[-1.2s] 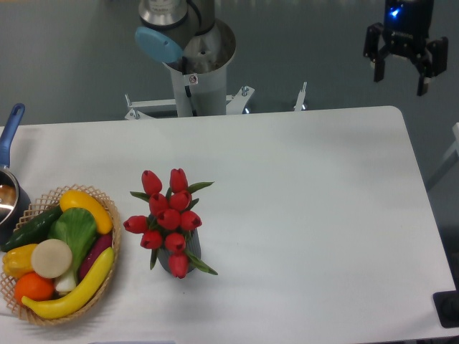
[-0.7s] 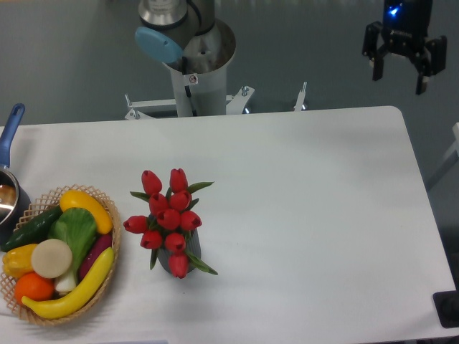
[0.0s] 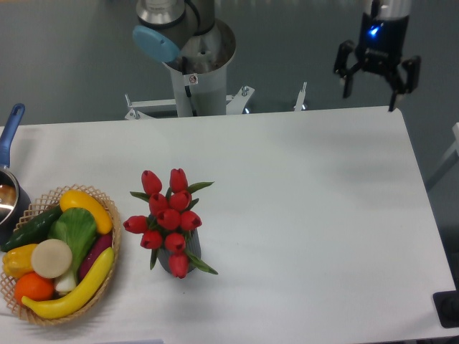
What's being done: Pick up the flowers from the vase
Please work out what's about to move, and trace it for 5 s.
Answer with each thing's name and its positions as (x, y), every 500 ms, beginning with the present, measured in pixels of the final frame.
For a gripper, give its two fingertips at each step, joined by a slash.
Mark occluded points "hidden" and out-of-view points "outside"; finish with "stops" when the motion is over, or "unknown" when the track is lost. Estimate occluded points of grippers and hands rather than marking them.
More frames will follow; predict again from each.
red tulip bouquet: (170, 221) (170, 221) (170, 221) (170, 221) (170, 221) (170, 221) (170, 221) (170, 218) (170, 214) (169, 211) (168, 191)
gripper: (390, 109)/(347, 97) (335, 146)/(297, 129) (276, 182)/(241, 157) (230, 198)/(198, 167) (208, 220)/(177, 186) (197, 235)/(168, 200) (187, 242)/(160, 205) (180, 242)/(161, 216) (176, 238)/(162, 219) (174, 227)/(159, 209) (168, 207)/(150, 188)

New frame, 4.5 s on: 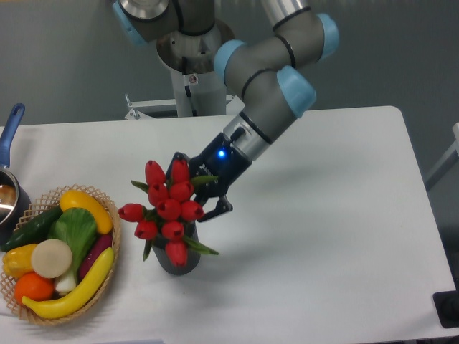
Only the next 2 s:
red tulip bouquet: (169, 211) (168, 191) (187, 171) (272, 151) (319, 140)
gripper: (174, 227)/(159, 209) (168, 207)/(150, 188) (173, 195)/(150, 175) (214, 175)/(186, 156) (357, 169)/(327, 157)

